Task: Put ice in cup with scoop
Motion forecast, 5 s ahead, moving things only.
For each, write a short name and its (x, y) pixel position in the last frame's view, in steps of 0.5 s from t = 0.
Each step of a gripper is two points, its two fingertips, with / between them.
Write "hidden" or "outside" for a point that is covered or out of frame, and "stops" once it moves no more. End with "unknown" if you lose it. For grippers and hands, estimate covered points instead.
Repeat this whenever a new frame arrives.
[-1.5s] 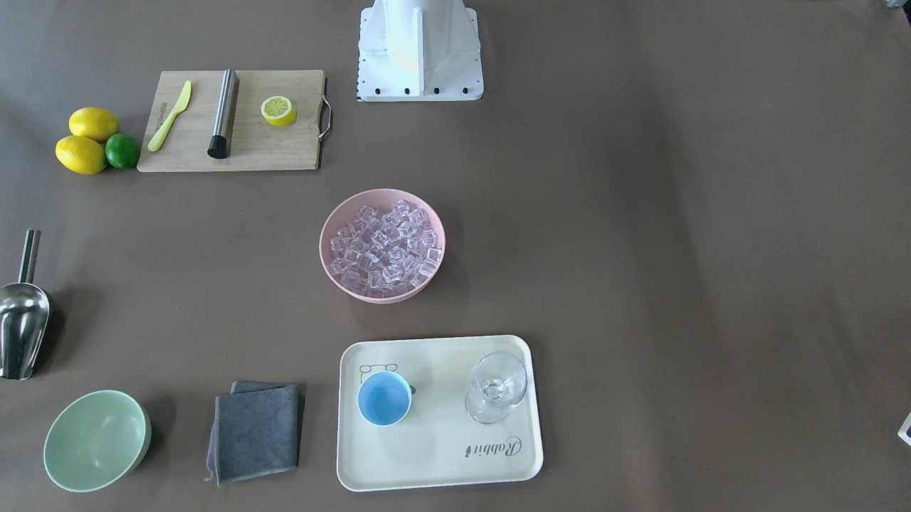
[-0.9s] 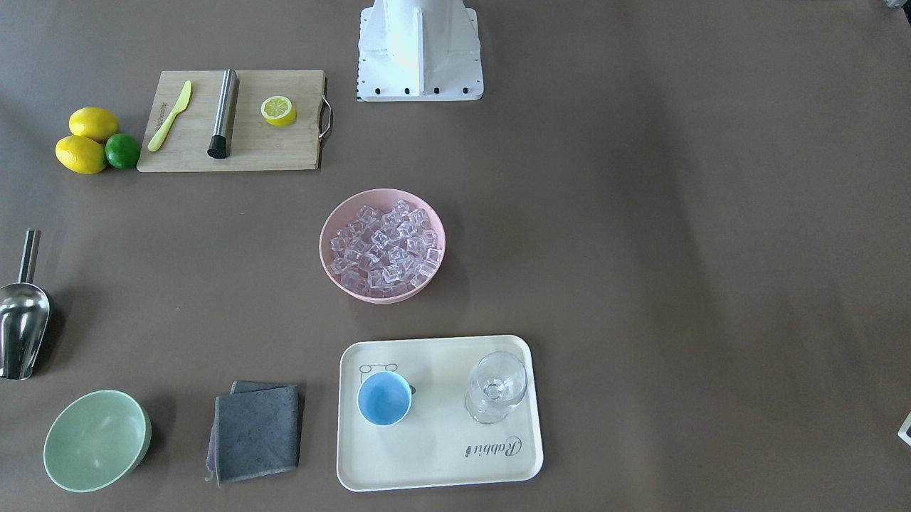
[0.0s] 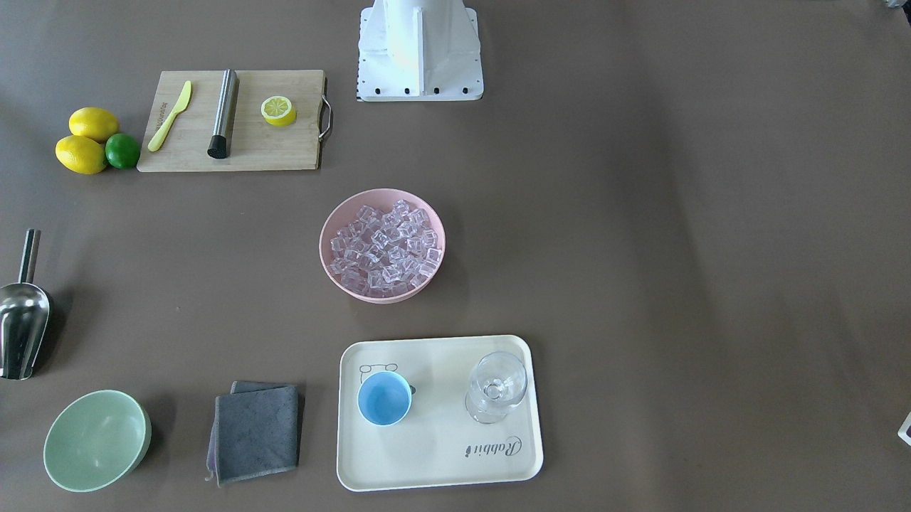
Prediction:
metal scoop: (21, 314) (21, 314) (21, 314) (21, 314) (21, 314) (21, 314) (27, 305) (33, 295) (46, 295) (90, 275) (153, 232)
robot's left gripper: outside outside outside outside/(895, 187) outside/(886, 188) (903, 206)/(853, 197) (794, 224)/(747, 201) (676, 224)/(640, 187) (602, 215)/(580, 171) (531, 215)/(519, 172) (495, 253)/(488, 212)
robot's right gripper: outside (15, 233)/outside (27, 243)/outside (42, 253)/outside (56, 254)/(1, 261) (54, 257)/(19, 261) (50, 254)/(38, 256) (61, 237)/(48, 240) (48, 233)/(34, 238) (73, 236)/(59, 245) (101, 184)/(90, 194)

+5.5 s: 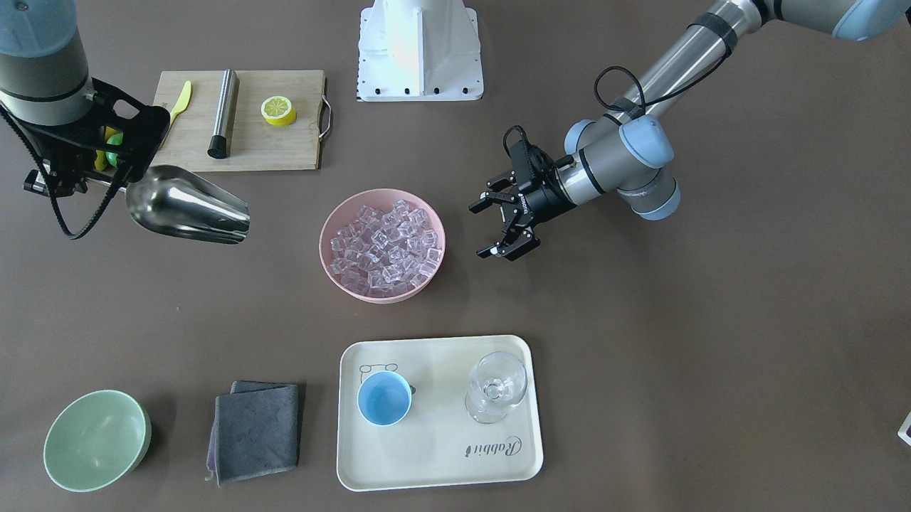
metal scoop: (174, 201) (201, 224) (242, 218) (272, 213) (279, 215) (289, 225) (299, 234) (309, 240) (319, 247) (325, 251) (329, 254)
clear ice cubes: (373, 247) (373, 247) (373, 247) (373, 247) (373, 247) (373, 247) (374, 248) (377, 251) (379, 254) (383, 258) (386, 263)
robot's left gripper: (479, 254)/(472, 214) (471, 267)/(462, 225) (458, 276)/(448, 234) (447, 273)/(438, 231) (442, 271)/(433, 229) stops
robot's right gripper: (90, 176)/(83, 189) (119, 202)/(115, 216) (162, 200)/(159, 214) (192, 186)/(190, 200) (204, 187)/(201, 201) (213, 194)/(210, 207) (222, 201)/(220, 215) (232, 209)/(229, 222) (245, 216)/(242, 229) (256, 222)/(253, 234) (266, 228)/(262, 240)

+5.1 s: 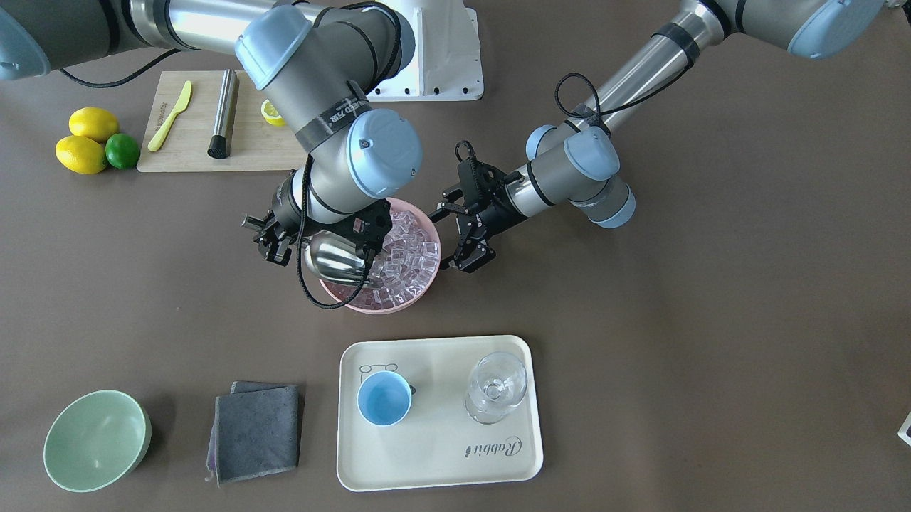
metal scoop: (330, 255) (335, 251) (340, 247) (344, 245) (347, 246) (349, 247) (353, 248) (356, 249) (355, 246) (351, 245) (333, 254)
clear ice cubes: (387, 265) (390, 265) (392, 265) (394, 265) (395, 265) (396, 266) (396, 266) (396, 267) (394, 266) (390, 266) (368, 276)
robot's left gripper: (438, 266)/(430, 224) (443, 273)/(434, 230) (442, 283)/(431, 240) (438, 288)/(427, 244) (435, 289)/(424, 245) stops
robot's right gripper: (266, 227)/(263, 240) (269, 226)/(265, 237) (272, 216)/(269, 228) (282, 220)/(278, 231) (291, 224)/(286, 235) (285, 220)/(281, 230) (289, 223)/(285, 233) (296, 226)/(290, 236) (293, 220)/(287, 230) (295, 222)/(289, 231) (282, 226)/(274, 236)

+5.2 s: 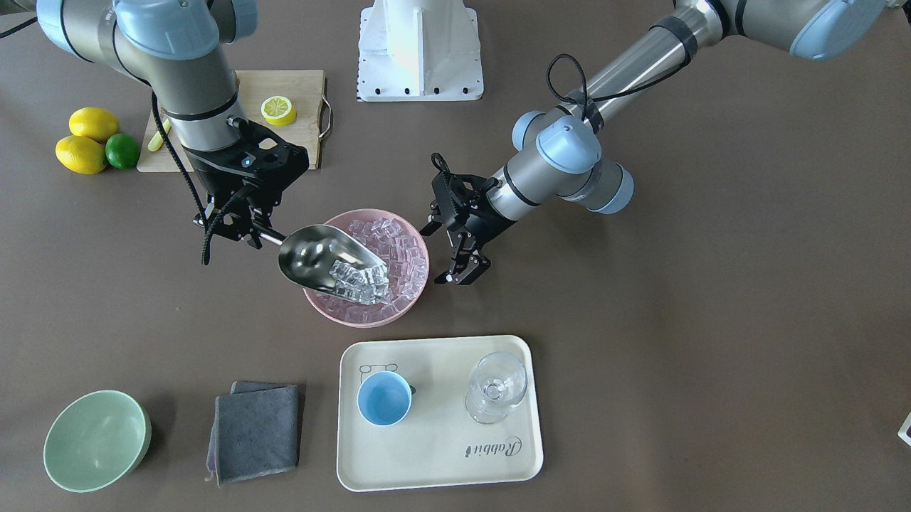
metal scoop: (325, 259) (289, 296) (289, 315) (291, 332) (307, 345) (317, 348) (323, 347) (329, 346) (288, 331) (231, 311) (174, 291)
clear ice cubes: (357, 280) (303, 311) (300, 325) (300, 338) (316, 352) (337, 367) (359, 383) (380, 400) stops
robot's left gripper: (439, 281)/(426, 237) (481, 252)/(463, 209) (572, 249)/(539, 209) (671, 245)/(631, 212) (814, 212)/(766, 193) outside/(896, 174) outside outside outside stops
robot's right gripper: (269, 237)/(260, 246) (256, 266)/(243, 275) (256, 272)/(243, 281) (261, 266)/(248, 273) (271, 269)/(258, 277) (275, 260)/(261, 268) (279, 256)/(265, 265) (282, 254)/(268, 263) (281, 255)/(268, 264) (252, 243)/(239, 252) (151, 215)/(135, 222)

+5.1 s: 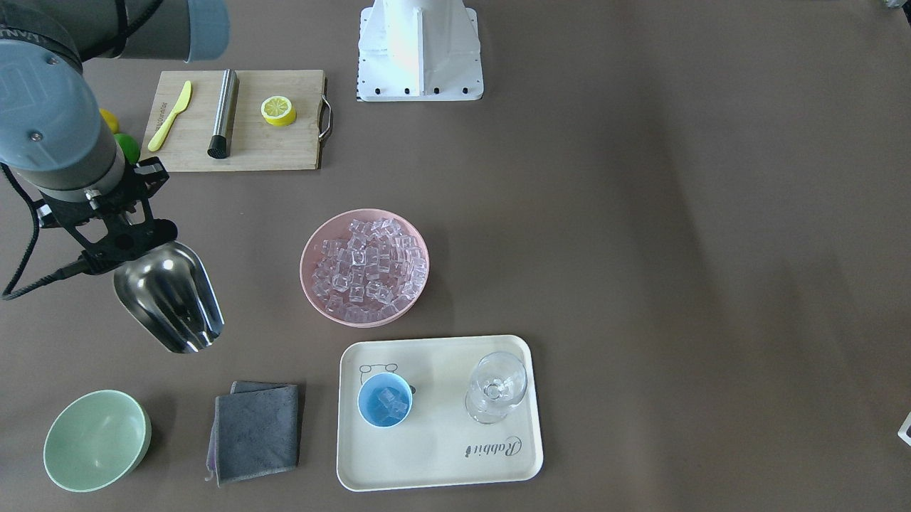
metal scoop: (162, 287) (119, 288) (76, 289) (110, 282) (142, 273) (159, 263) (169, 260) stops
robot's right gripper: (128, 206)/(112, 213) (76, 178)/(59, 180) (100, 211)/(85, 211) (139, 216)/(126, 215) (182, 205)/(169, 204) (186, 198)/(174, 198) (192, 197)/(172, 196) (196, 198)/(144, 195) (75, 214)/(13, 209) outside outside

